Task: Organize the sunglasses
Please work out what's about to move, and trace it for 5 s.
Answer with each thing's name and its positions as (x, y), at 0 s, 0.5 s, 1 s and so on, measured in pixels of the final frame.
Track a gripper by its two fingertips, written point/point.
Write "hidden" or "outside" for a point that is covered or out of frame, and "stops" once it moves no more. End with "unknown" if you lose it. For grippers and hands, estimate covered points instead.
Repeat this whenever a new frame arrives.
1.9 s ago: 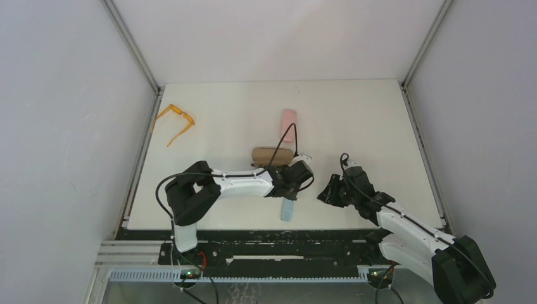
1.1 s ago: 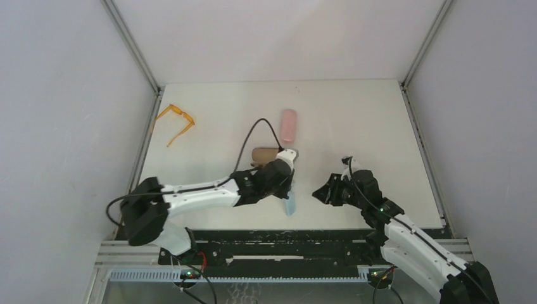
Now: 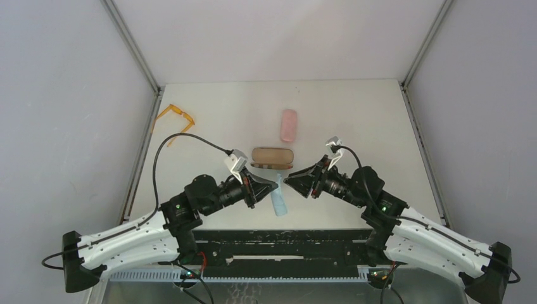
light blue cleaning cloth: (279, 197) (279, 198) (280, 198) (280, 199) (280, 199) (281, 197) (297, 216) stops
left gripper: (278, 185)/(278, 186) (279, 185)/(279, 187) (280, 186)/(280, 187) (280, 186)/(280, 188) (280, 187)/(280, 189) (279, 186)/(279, 189) (277, 183)/(277, 187) (288, 203)/(285, 209) (291, 209)/(286, 217) (292, 212)/(285, 221) (290, 217)/(285, 222)
right gripper: (288, 175)/(284, 181) (287, 177)/(284, 182) (285, 179)/(282, 184) (283, 181)/(281, 184) (283, 181)/(282, 184) (284, 181)/(284, 183) (294, 180)/(294, 182) (315, 186)/(320, 195) (319, 188)/(326, 199) stops

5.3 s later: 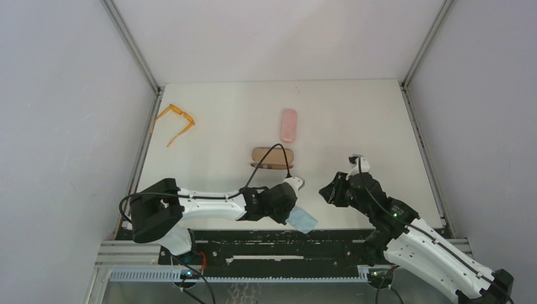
light blue cleaning cloth: (299, 218) (299, 216) (301, 212) (304, 208) (304, 207) (304, 207) (304, 207) (304, 207) (304, 207) (305, 204) (306, 200)
left gripper: (287, 222)/(285, 223) (300, 211)/(299, 213) (305, 204)/(303, 204) (311, 195)/(307, 197) (295, 187)/(287, 196) (268, 193)/(261, 204) (258, 190)/(251, 202) (258, 190)/(251, 202) (259, 191)/(253, 203) (268, 190)/(262, 200) (283, 185)/(277, 193)
right gripper: (319, 191)/(326, 202) (320, 190)/(328, 202) (325, 190)/(332, 202) (329, 190)/(336, 202) (323, 192)/(330, 202) (302, 189)/(311, 200) (293, 196)/(303, 204) (299, 197)/(305, 200) (305, 194)/(308, 195) (311, 187)/(313, 186) (316, 182)/(318, 181)

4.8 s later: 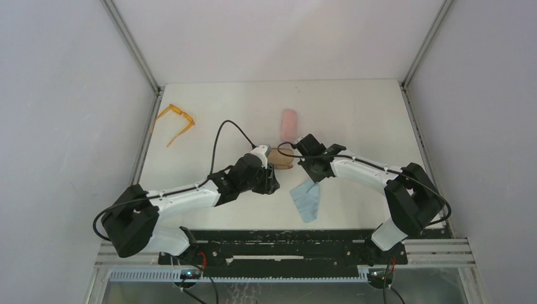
light blue cleaning cloth: (306, 200) (306, 200) (307, 200) (307, 200) (307, 200) (298, 195) (290, 191) (289, 197) (287, 203) (285, 201) (284, 199)
left gripper: (279, 185)/(272, 193) (292, 186)/(286, 192) (295, 188)/(290, 194) (299, 191)/(294, 196) (300, 197)/(298, 199) (293, 196)/(291, 197) (285, 196)/(283, 197) (282, 194)/(280, 196) (275, 203)/(273, 208) (270, 203)/(269, 205) (269, 196)/(267, 197)
right gripper: (315, 181)/(318, 181) (317, 183)/(319, 182) (318, 184)/(319, 183) (318, 185)/(320, 185) (318, 185)/(320, 185) (313, 182)/(315, 183) (308, 179)/(310, 181) (301, 184)/(303, 185) (300, 190)/(301, 192) (297, 187)/(299, 189) (296, 184)/(298, 185)

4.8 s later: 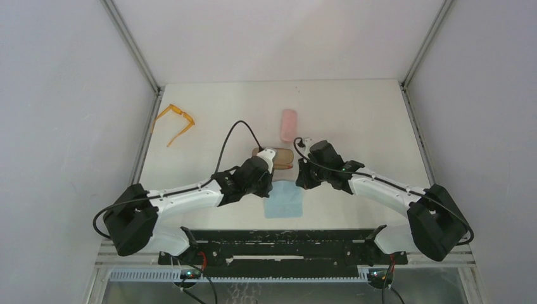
left gripper: (269, 196)/(268, 197) (268, 197)/(266, 199) (267, 199)/(265, 201) (267, 201)/(265, 204) (270, 206)/(266, 210) (269, 203)/(266, 207) (268, 198)/(266, 202) (268, 195)/(266, 199) (269, 195)/(266, 199) (269, 198)/(266, 202) (268, 201)/(265, 205)
right gripper: (296, 184)/(298, 186) (295, 183)/(297, 185) (295, 189)/(297, 191) (295, 196)/(297, 197) (296, 200)/(298, 201) (297, 199)/(298, 200) (297, 192)/(299, 193) (297, 186)/(299, 188) (297, 190)/(298, 192) (296, 196)/(299, 197) (297, 200)/(300, 202)

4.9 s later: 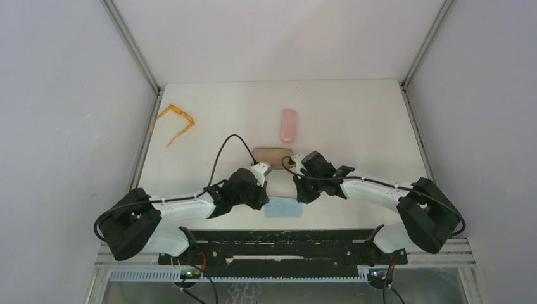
light blue cleaning cloth: (284, 207) (284, 207) (284, 207) (284, 207) (284, 207) (284, 207) (283, 206) (278, 196) (274, 183) (270, 164) (271, 158)
left gripper: (268, 201)/(265, 204) (268, 202)/(262, 208) (266, 204)/(258, 212) (265, 201)/(257, 210) (268, 198)/(262, 206) (271, 199)/(265, 205) (270, 199)/(266, 203) (264, 191)/(260, 196) (258, 180)/(256, 184) (256, 164)/(254, 167) (257, 156)/(256, 159)
right gripper: (297, 200)/(300, 202) (297, 203)/(300, 207) (297, 206)/(301, 212) (297, 201)/(302, 207) (294, 198)/(300, 202) (294, 199)/(299, 202) (296, 199)/(299, 200) (292, 191)/(294, 193) (287, 180)/(290, 182) (284, 161)/(286, 163) (285, 156)/(288, 158)

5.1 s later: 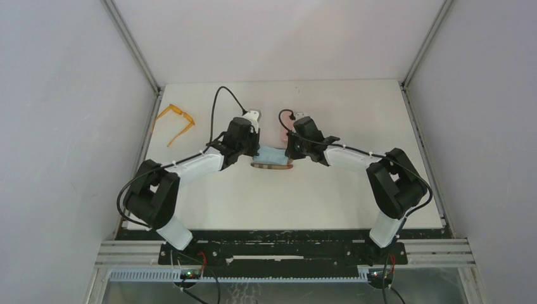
left gripper: (258, 154)/(256, 156) (259, 155)/(258, 157) (259, 157)/(257, 158) (260, 155)/(257, 159) (261, 150)/(257, 156) (255, 144)/(251, 154) (236, 154)/(233, 166) (214, 136)/(221, 162) (198, 111)/(203, 126) (197, 116)/(194, 126) (196, 123)/(186, 128)
right gripper: (285, 155)/(288, 157) (287, 155)/(289, 158) (286, 154)/(289, 157) (287, 154)/(290, 158) (289, 151)/(293, 157) (300, 152)/(303, 161) (317, 157)/(320, 169) (319, 162)/(323, 173) (313, 169)/(320, 179) (310, 172)/(318, 182) (307, 175)/(317, 184)

